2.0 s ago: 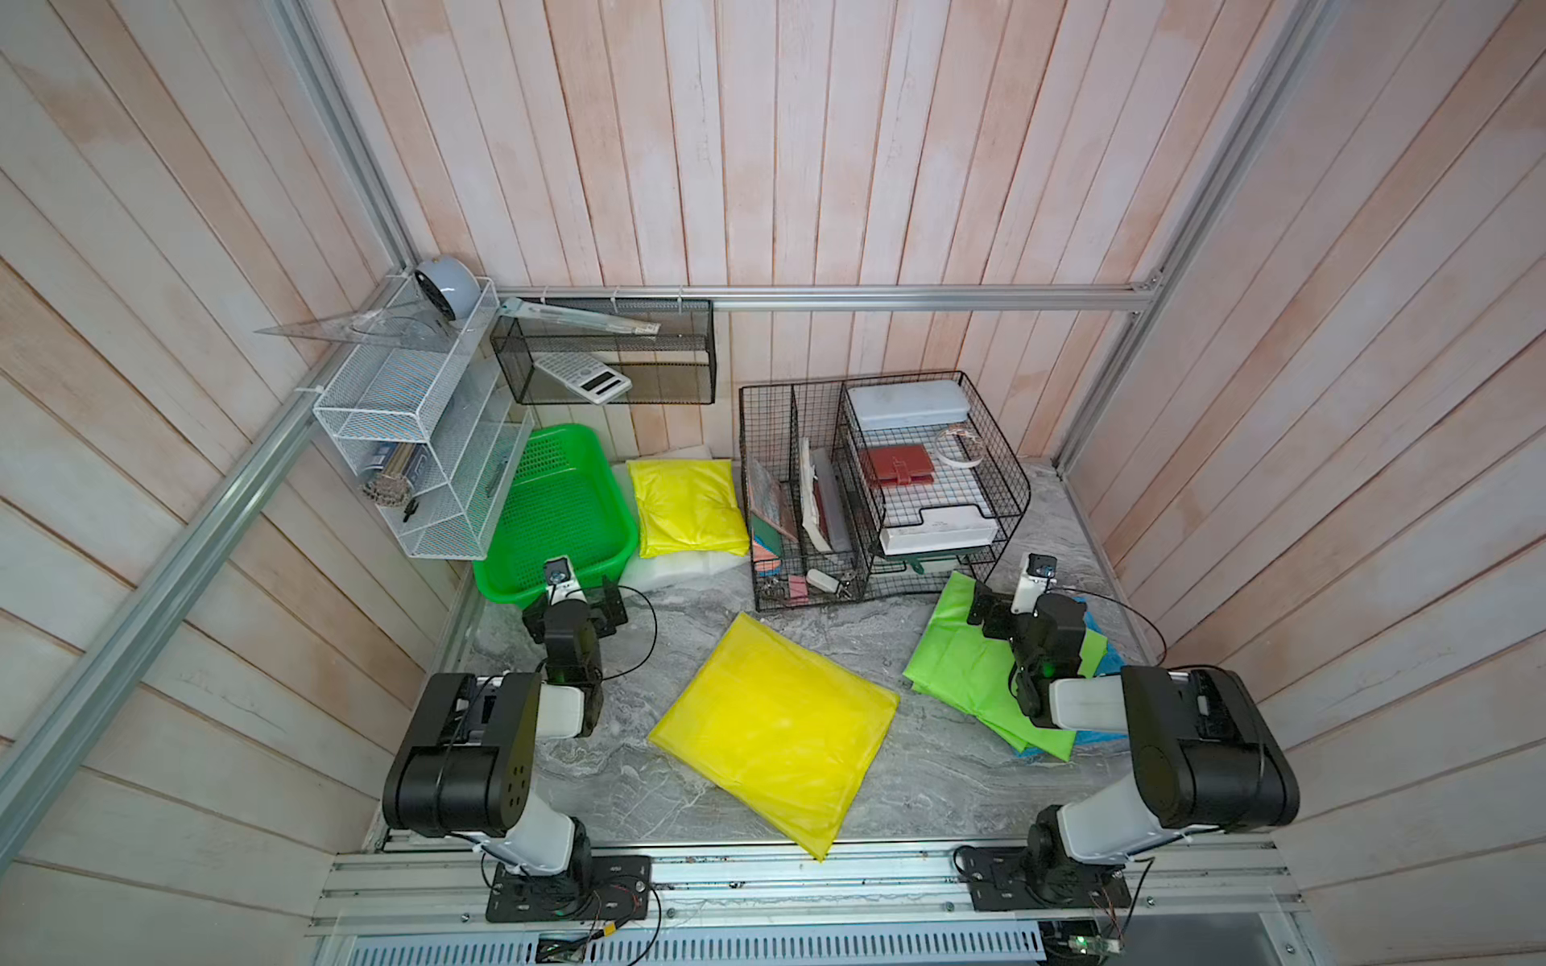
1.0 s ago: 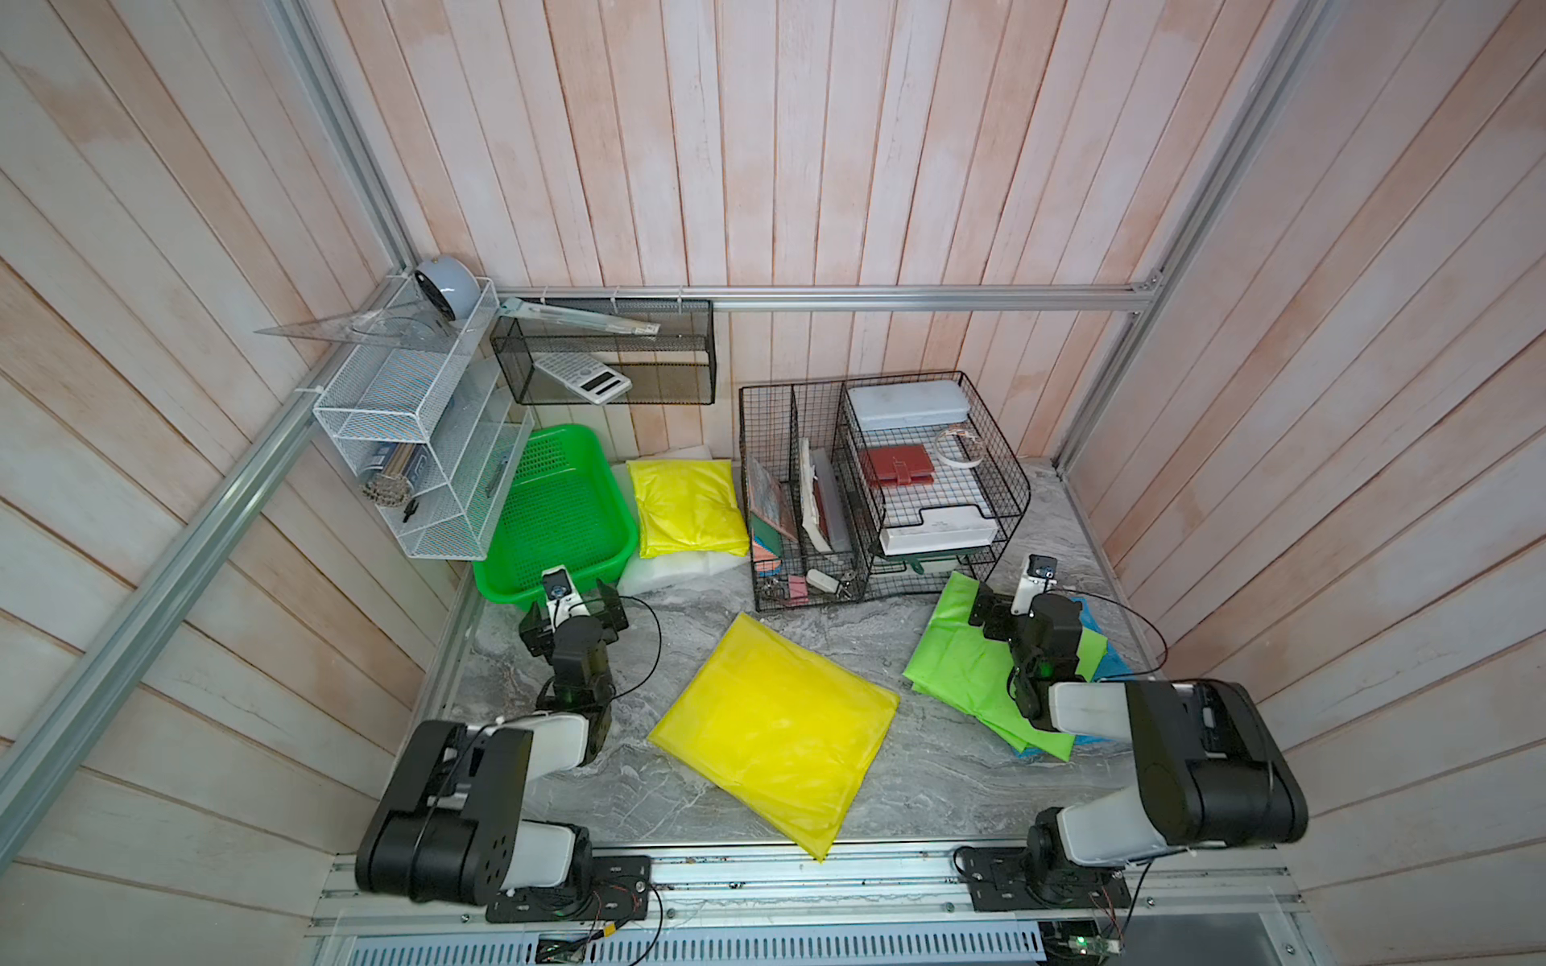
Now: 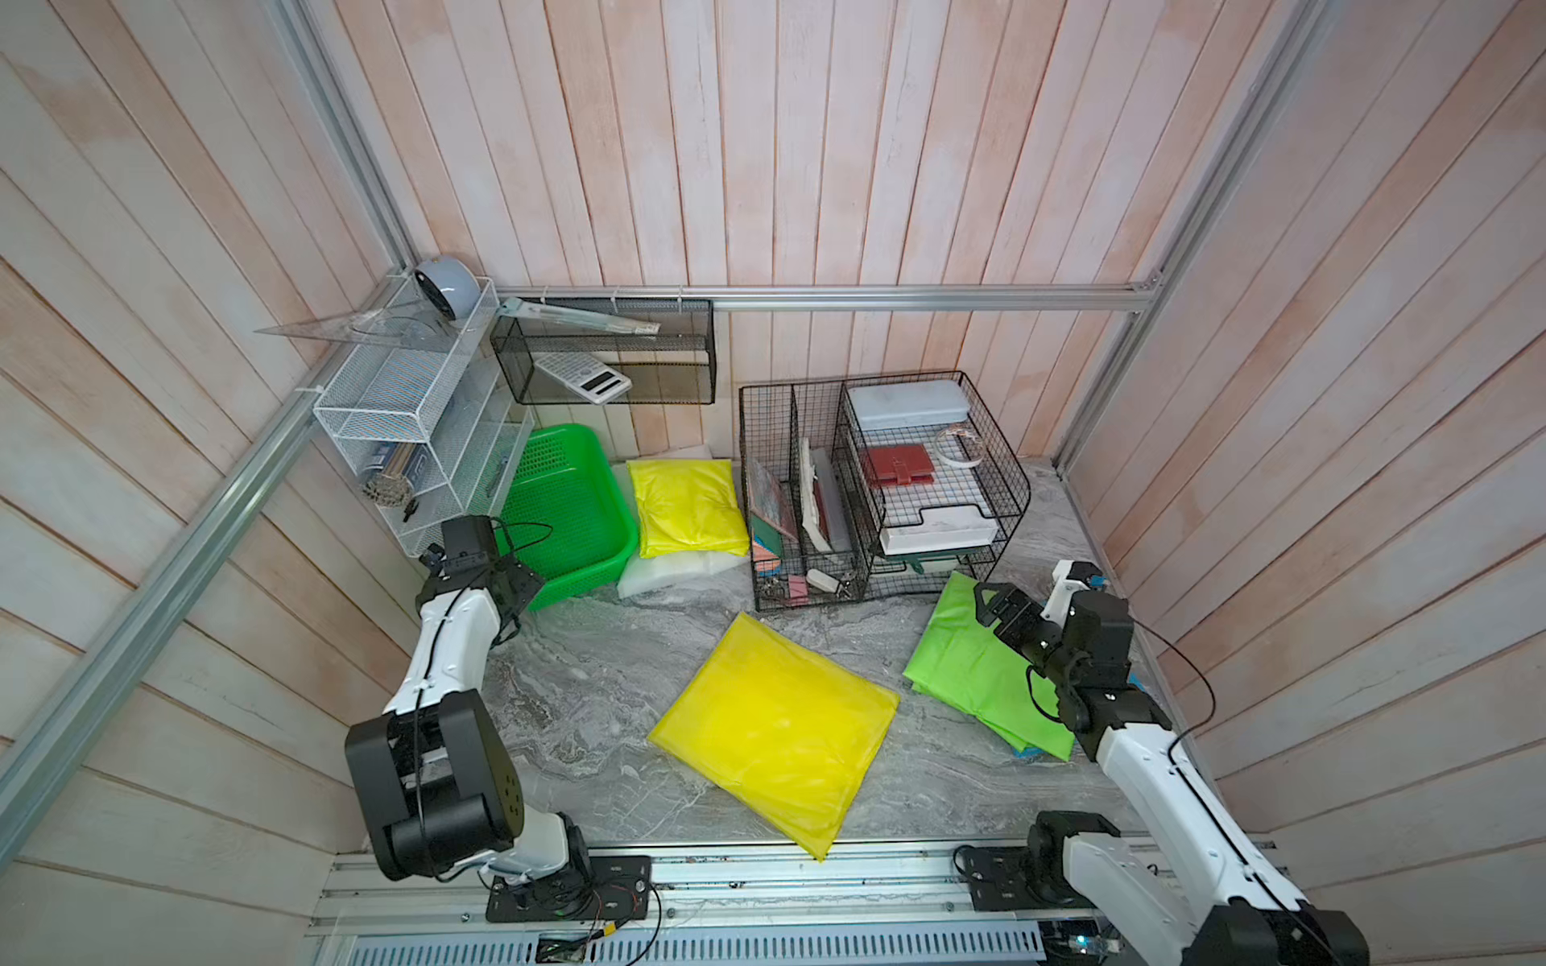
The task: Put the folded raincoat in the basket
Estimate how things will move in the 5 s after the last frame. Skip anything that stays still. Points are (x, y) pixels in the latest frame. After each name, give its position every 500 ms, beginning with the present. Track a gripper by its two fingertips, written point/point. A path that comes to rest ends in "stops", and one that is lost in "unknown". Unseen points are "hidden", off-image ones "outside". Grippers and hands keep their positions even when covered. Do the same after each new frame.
green plastic basket: (551, 514) (551, 514) (551, 519) (541, 568) (547, 602) (548, 611) (552, 617) (560, 632) stops
robot's left gripper: (493, 622)/(525, 582) (503, 614)/(529, 573) (514, 621)/(531, 589) (499, 679)/(511, 654) (519, 747)/(535, 701) (481, 720)/(508, 670) (582, 655)/(615, 631) (598, 706)/(637, 689) stops
robot's right gripper: (978, 586)/(1014, 614) (972, 597)/(1007, 626) (962, 605)/(996, 632) (961, 602)/(992, 629) (958, 602)/(988, 630) (957, 606)/(986, 634) (957, 608)/(986, 635) (954, 612)/(984, 639) (908, 635)/(940, 654) (880, 722)/(912, 741) (849, 694)/(871, 712)

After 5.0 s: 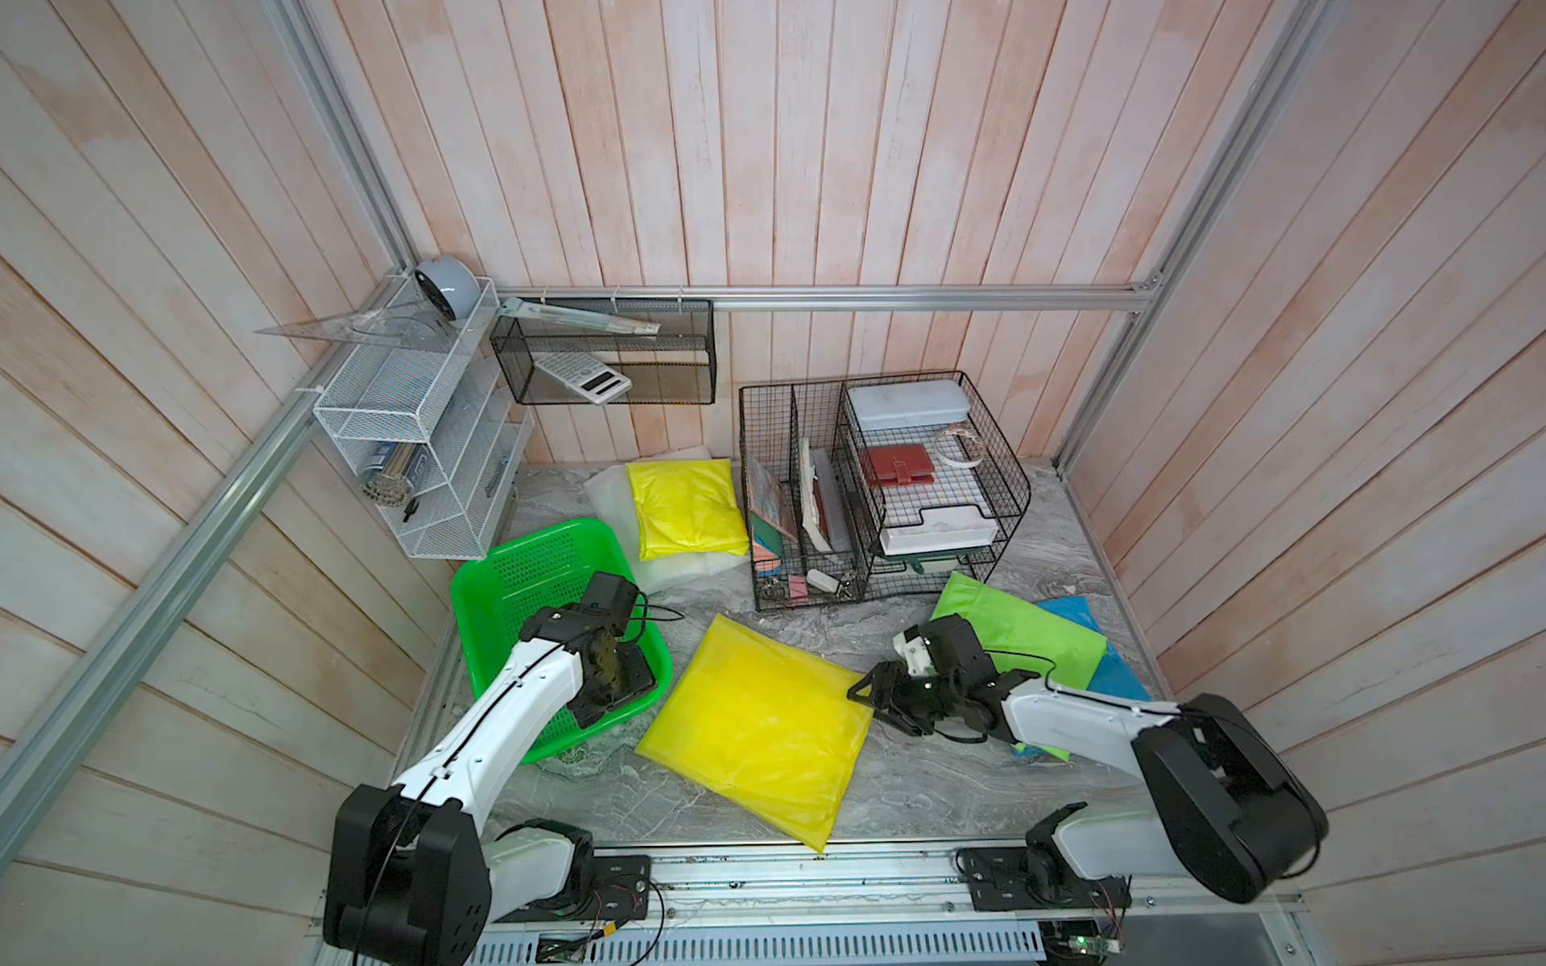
large yellow folded raincoat: (761, 729) (754, 721) (751, 717) (751, 717) (761, 716) (809, 716) (840, 722) (843, 724) (840, 718) (785, 676) (675, 631)
robot's left gripper: (603, 709)/(643, 687) (626, 640)/(668, 622) (718, 713)/(752, 709) (712, 723)/(743, 717) (714, 724)/(747, 716) (714, 707)/(756, 696) (725, 709)/(762, 702) (741, 719)/(771, 712) (758, 714)/(759, 714) (722, 650)/(723, 650) (578, 594)/(579, 594)
robot's right gripper: (849, 694)/(871, 712) (844, 654)/(861, 662) (855, 706)/(883, 716) (825, 704)/(849, 715) (826, 710)/(827, 710) (896, 681)/(898, 682) (917, 708)/(919, 709) (917, 709)/(919, 710) (914, 706)/(917, 707) (887, 670)/(889, 670) (740, 626)/(742, 626)

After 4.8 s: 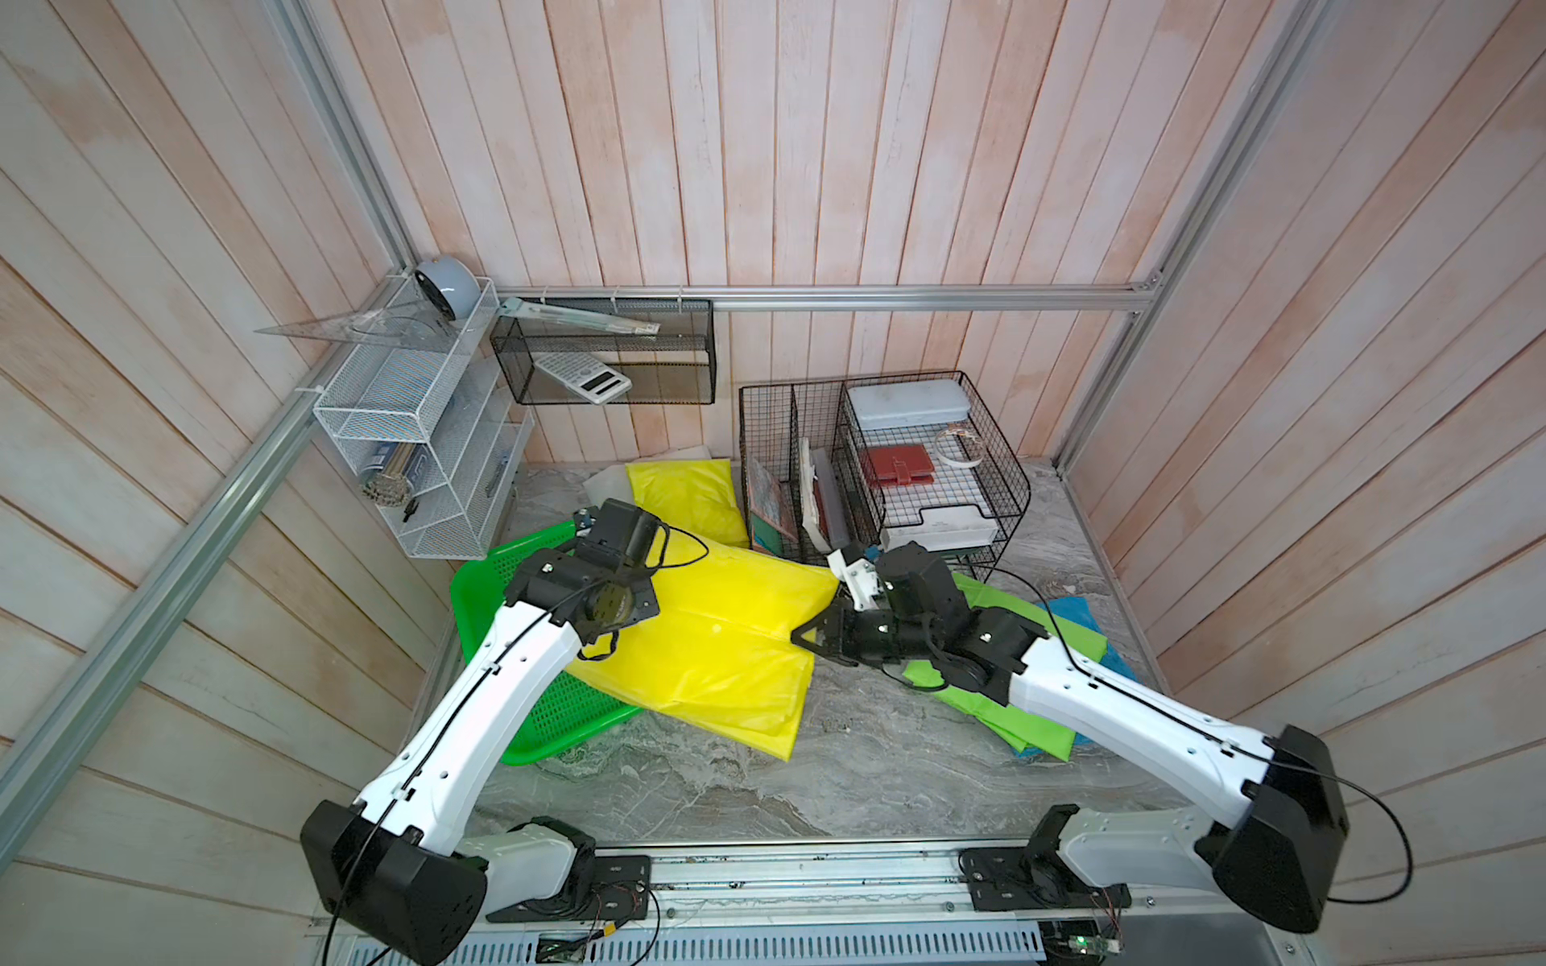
green plastic basket: (560, 638) (560, 638) (560, 638) (556, 638) (638, 664) (720, 691) (714, 688) (731, 685) (768, 689) stops
large yellow folded raincoat: (708, 635) (610, 622) (551, 635) (556, 659) (649, 677) (742, 696) (714, 692) (731, 695) (781, 699) stops
robot's left gripper: (619, 604)/(620, 603) (529, 578)/(530, 578) (512, 564)/(513, 564) (522, 596)/(523, 596) (579, 664)/(580, 664) (659, 683)/(660, 682) (646, 644)/(648, 644) (645, 675)/(646, 675) (702, 705)/(703, 705) (692, 672)/(693, 671) (689, 662)/(690, 662)
robot's right gripper: (793, 637)/(794, 637) (671, 620)/(672, 621) (607, 657)/(610, 657) (614, 690)/(616, 691) (704, 691)/(706, 692) (814, 686)/(816, 686) (774, 695)/(776, 696) (790, 709)/(792, 709) (864, 685)/(866, 685) (847, 701)/(850, 701) (847, 685)/(850, 685)

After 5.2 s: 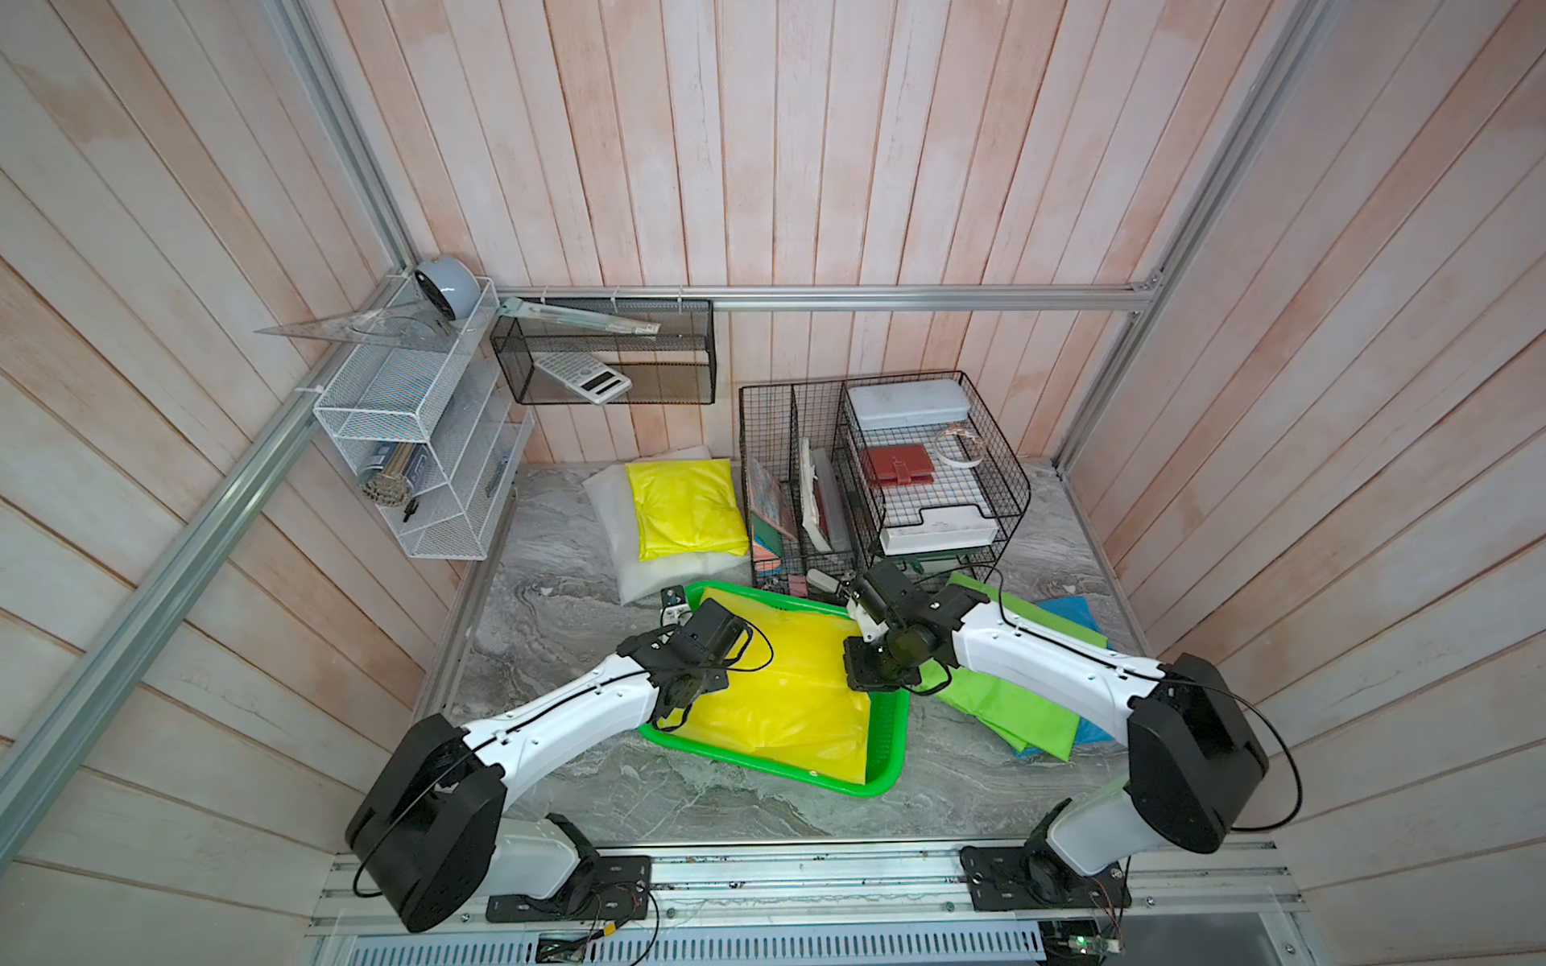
small yellow folded raincoat: (686, 507) (686, 507) (686, 507) (686, 507) (686, 507) (686, 507) (686, 507) (686, 507) (684, 507) (664, 518) (631, 553)
white folded raincoat: (667, 524) (667, 524) (667, 524) (667, 524) (667, 524) (667, 524) (667, 524) (667, 524) (667, 524) (654, 529) (637, 541)
robot's left gripper: (691, 666)/(695, 665) (666, 664)/(704, 655) (650, 650)/(684, 641) (629, 679)/(674, 664) (652, 725)/(690, 704) (623, 677)/(670, 655) (612, 569)/(648, 542) (634, 548)/(659, 523) (647, 551)/(661, 536) (646, 546)/(646, 545) (592, 608)/(593, 607)
robot's right gripper: (849, 682)/(855, 682) (850, 687)/(876, 686) (892, 651)/(926, 650) (907, 678)/(966, 681) (861, 674)/(911, 678) (868, 654)/(917, 657) (897, 650)/(947, 651) (899, 650)/(950, 651) (899, 651)/(949, 652) (896, 643)/(943, 644) (806, 605)/(844, 604)

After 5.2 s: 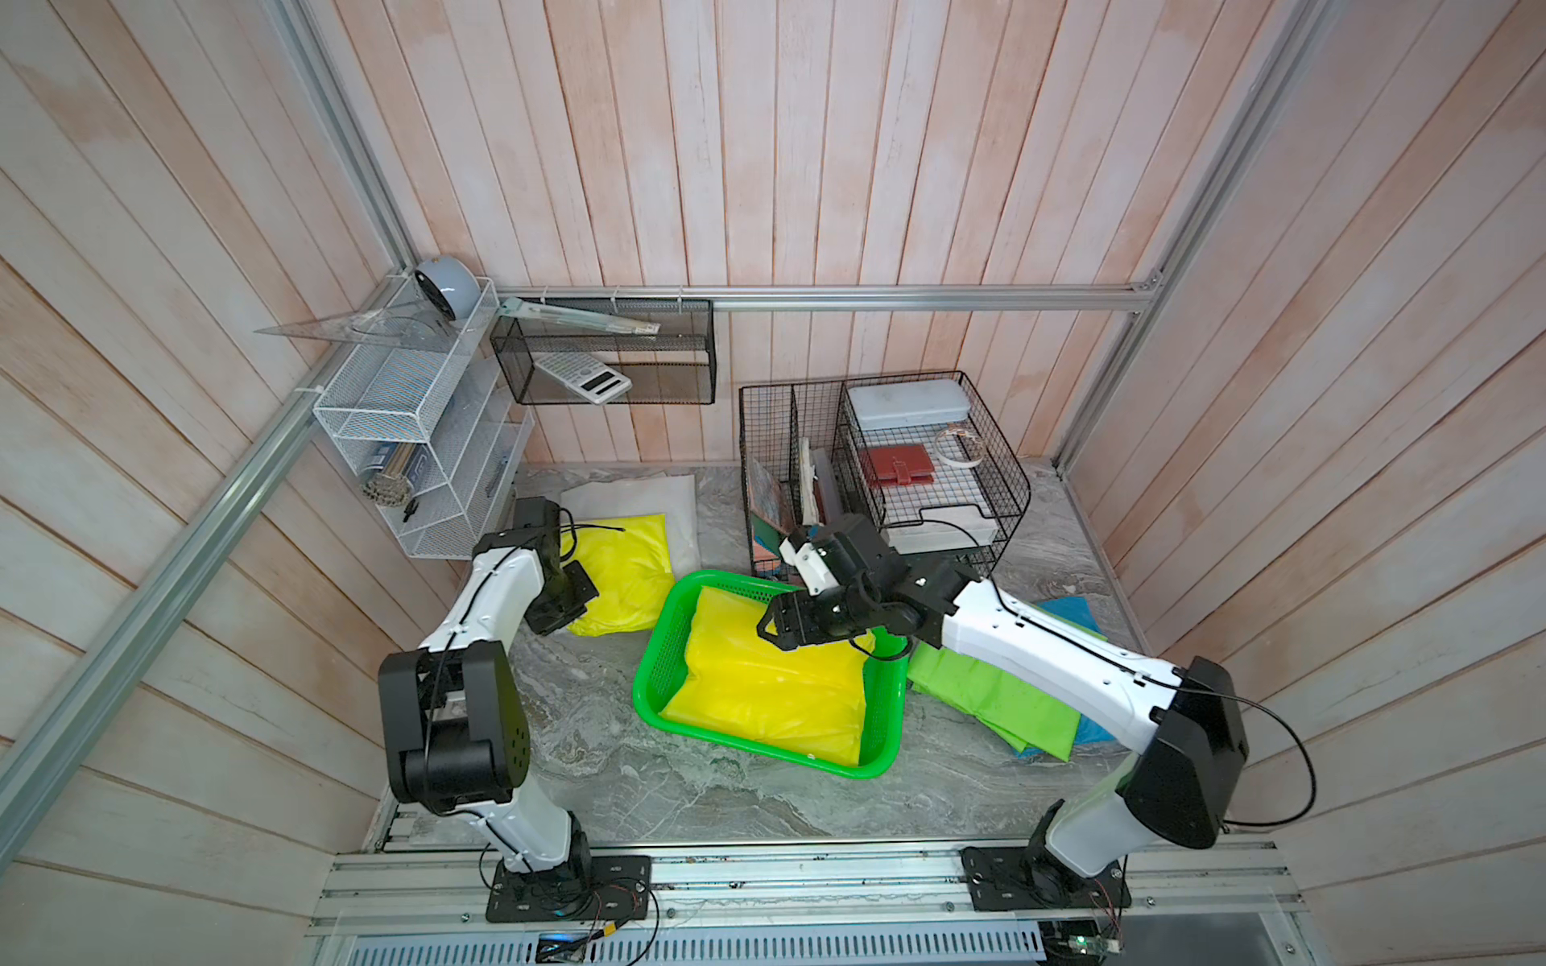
green plastic basket: (771, 671) (771, 671) (771, 671) (773, 671) (792, 671) (843, 672) (877, 674) stops
large yellow folded raincoat: (771, 676) (771, 676) (771, 676) (773, 674) (791, 674) (838, 675) (867, 676) stops
small yellow folded raincoat: (616, 572) (606, 597) (607, 604) (609, 604) (610, 604) (618, 603) (644, 617) (673, 652) (678, 664) (679, 664) (669, 706)
lime green folded raincoat: (1005, 664) (1005, 664) (1005, 664) (1005, 664) (1014, 663) (1040, 660) (1060, 657) stops
blue folded raincoat: (1070, 679) (1070, 679) (1070, 679) (1070, 679) (1072, 678) (1088, 674) (1109, 671) stops
robot's left gripper: (575, 616)/(577, 615) (568, 646)/(570, 644) (572, 659)/(573, 658) (575, 660)/(577, 659) (575, 660)/(577, 658) (576, 659)/(578, 658) (619, 667)/(621, 666) (636, 710)/(646, 700) (574, 629)/(618, 594) (649, 572)/(676, 559) (637, 630)/(664, 615)
robot's right gripper: (758, 631)/(796, 625) (642, 676)/(674, 665) (693, 663)/(727, 653) (874, 662)/(922, 658) (881, 696)/(920, 690) (960, 677)/(1007, 677) (969, 648)/(1030, 655) (853, 644)/(897, 643) (758, 721)/(800, 708) (742, 733)/(785, 719) (711, 761)/(758, 738)

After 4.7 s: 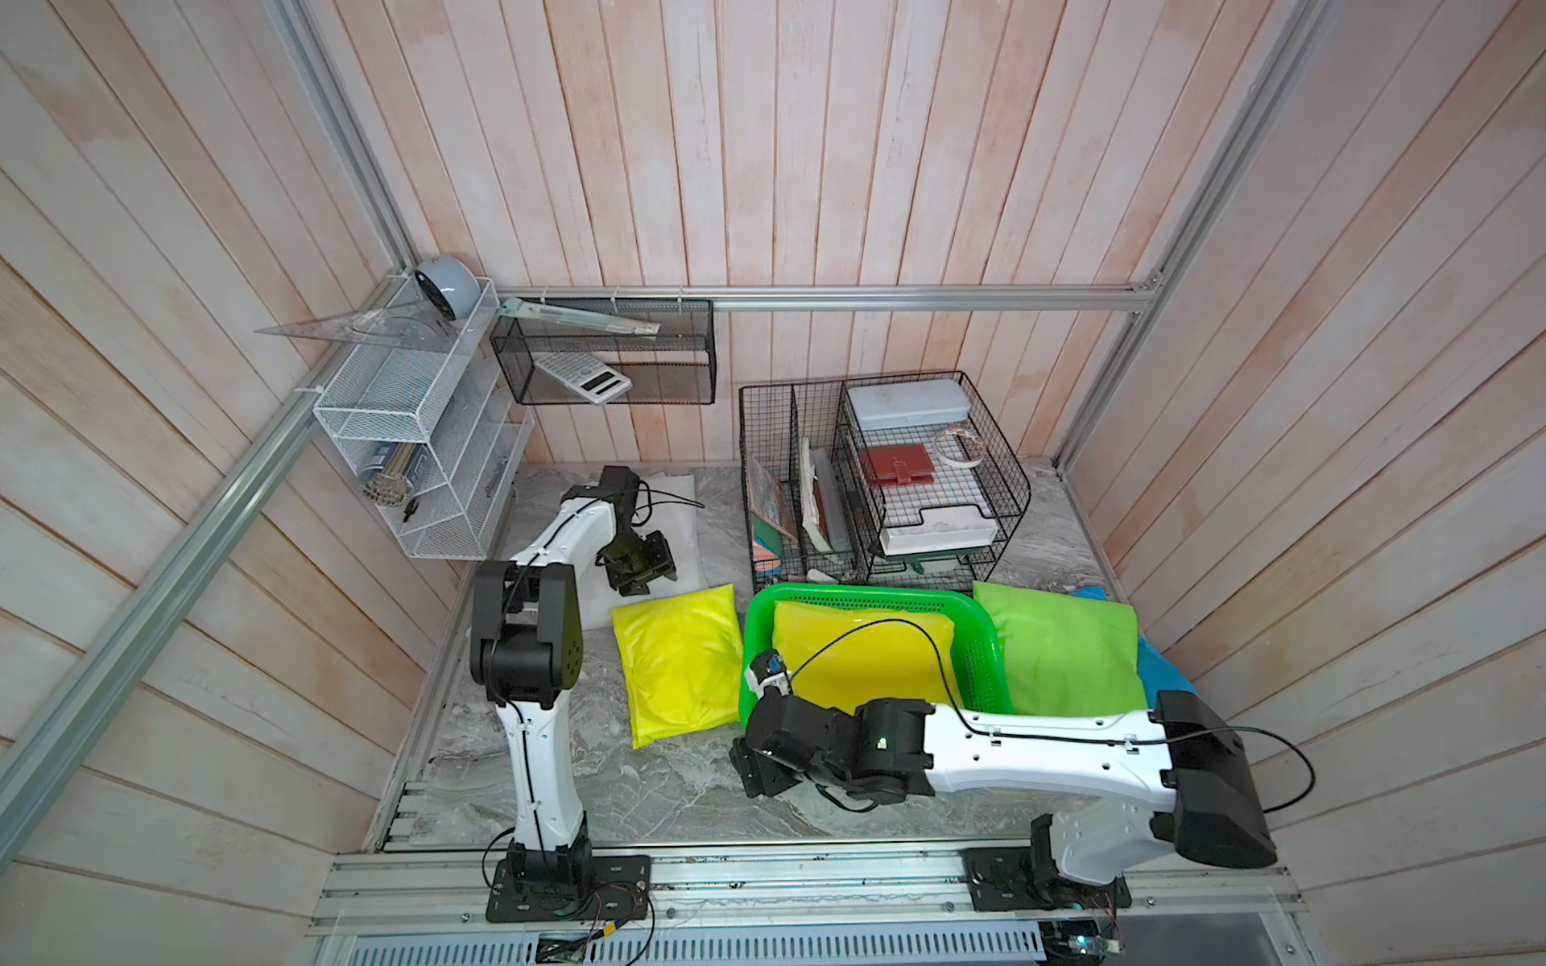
green plastic basket: (877, 674) (874, 683) (872, 686) (872, 686) (896, 652) (902, 653) (905, 648) (888, 627) stops
large yellow folded raincoat: (867, 676) (865, 683) (862, 686) (862, 686) (884, 654) (887, 654) (889, 650) (874, 632) stops
small yellow folded raincoat: (679, 664) (662, 734) (664, 751) stops
robot's left gripper: (650, 590)/(676, 577) (619, 671)/(646, 654) (604, 704)/(631, 681) (599, 685)/(627, 661) (598, 686)/(626, 664) (606, 667)/(635, 646) stops
robot's right gripper: (731, 756)/(778, 736) (708, 761)/(756, 737) (725, 776)/(769, 747) (766, 826)/(793, 800) (858, 767)/(887, 757) (841, 775)/(877, 758) (894, 749)/(929, 744) (893, 728)/(927, 723) (861, 728)/(910, 717) (782, 784)/(830, 776) (736, 793)/(780, 801)

